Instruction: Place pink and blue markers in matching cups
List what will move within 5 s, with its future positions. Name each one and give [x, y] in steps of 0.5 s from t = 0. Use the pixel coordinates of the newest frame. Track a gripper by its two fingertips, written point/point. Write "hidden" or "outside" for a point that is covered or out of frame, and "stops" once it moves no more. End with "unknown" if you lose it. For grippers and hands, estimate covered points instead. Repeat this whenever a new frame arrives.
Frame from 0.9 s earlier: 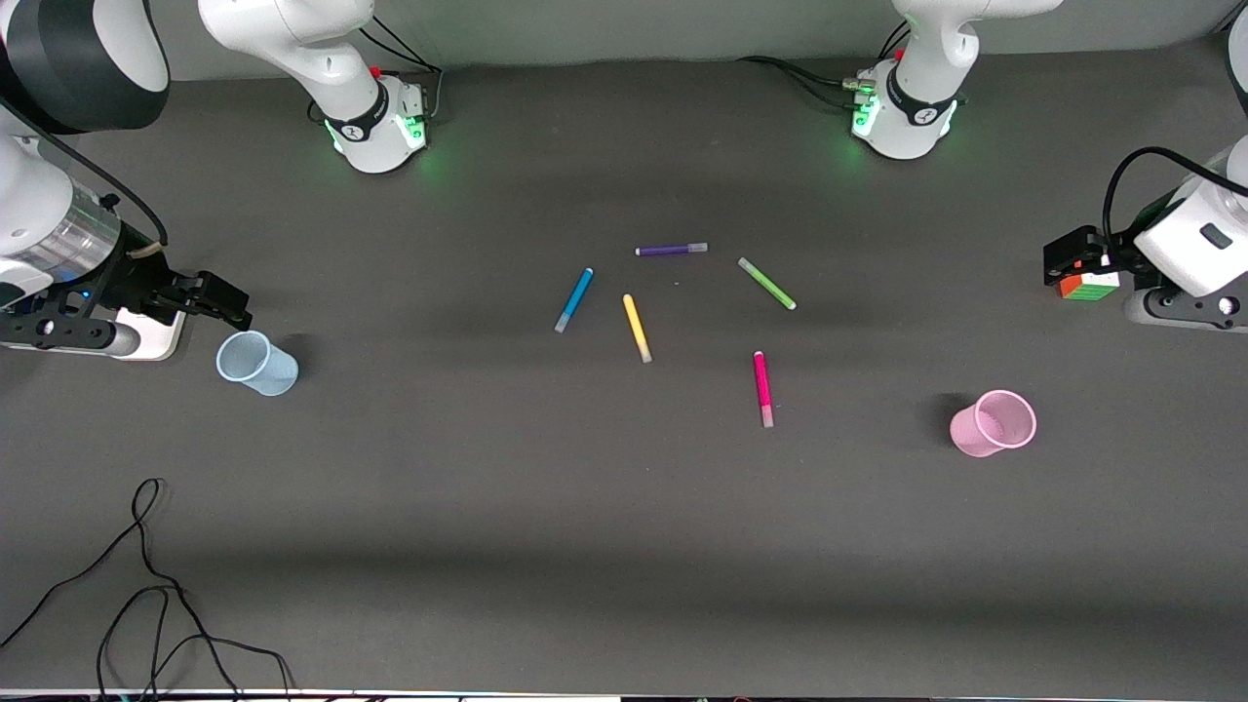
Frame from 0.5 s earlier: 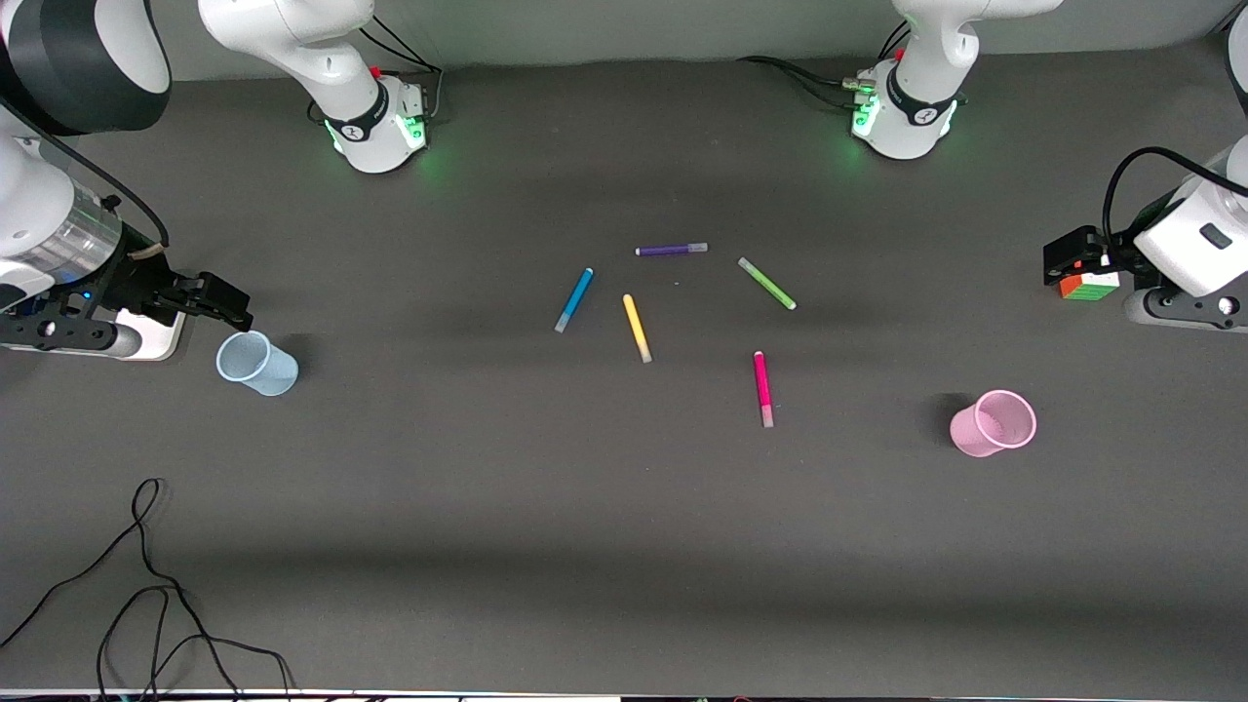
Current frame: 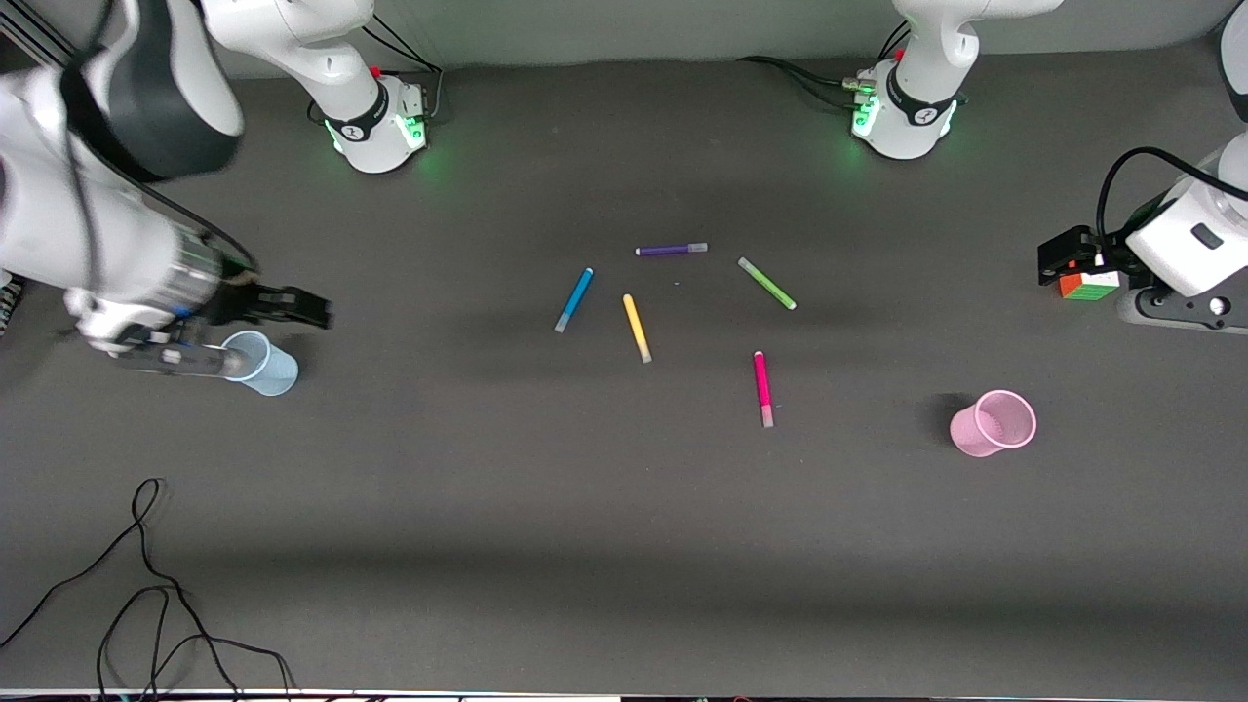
blue marker: [575, 300] [575, 300] [575, 300] [575, 300] [575, 300] [577, 302] [498, 294] [372, 317] [268, 347] [214, 365] [229, 366]
pink marker: [762, 388] [762, 388] [762, 388] [762, 388] [762, 388] [762, 388] [762, 388] [767, 388] [811, 388] [901, 383] [1021, 368]
robot's left gripper: [1044, 279]/[1127, 287] [962, 284]/[1040, 293] [824, 306]/[896, 312] [791, 340]/[856, 345] [758, 364]/[813, 369] [747, 387]/[797, 390] [739, 376]/[787, 376] [760, 374]/[775, 373] [777, 385]/[787, 384] [884, 369]/[896, 367] [1036, 345]/[1049, 345]
robot's right gripper: [259, 318]/[323, 322] [419, 311]/[475, 321] [519, 310]/[565, 330] [537, 302]/[578, 322] [548, 306]/[580, 322] [563, 315]/[570, 319] [516, 297]/[524, 301] [360, 330]/[370, 332] [229, 371]/[240, 371] [205, 380]/[216, 379] [219, 380]/[230, 379]

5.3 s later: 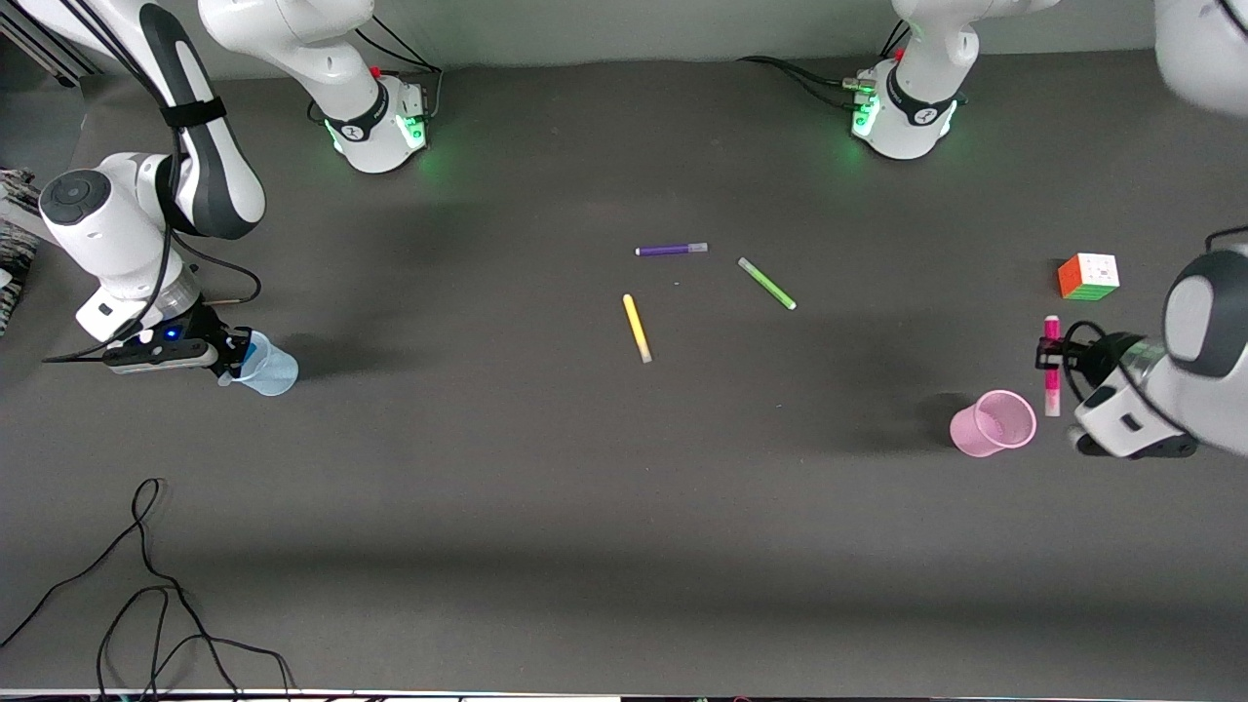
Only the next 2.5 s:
pink marker: [1051, 367] [1025, 387] [1012, 396] [1004, 408] stops
robot's left gripper: [1043, 345]/[1055, 345] [1018, 370]/[1030, 371] [1002, 373]/[1013, 373] [995, 380]/[1045, 383] [1078, 373]/[1153, 381] [1073, 316]/[1154, 324]
robot's right gripper: [225, 376]/[235, 375] [213, 373]/[253, 368] [201, 383]/[262, 372] [196, 354]/[257, 346] [162, 309]/[229, 302] [142, 285]/[214, 275]

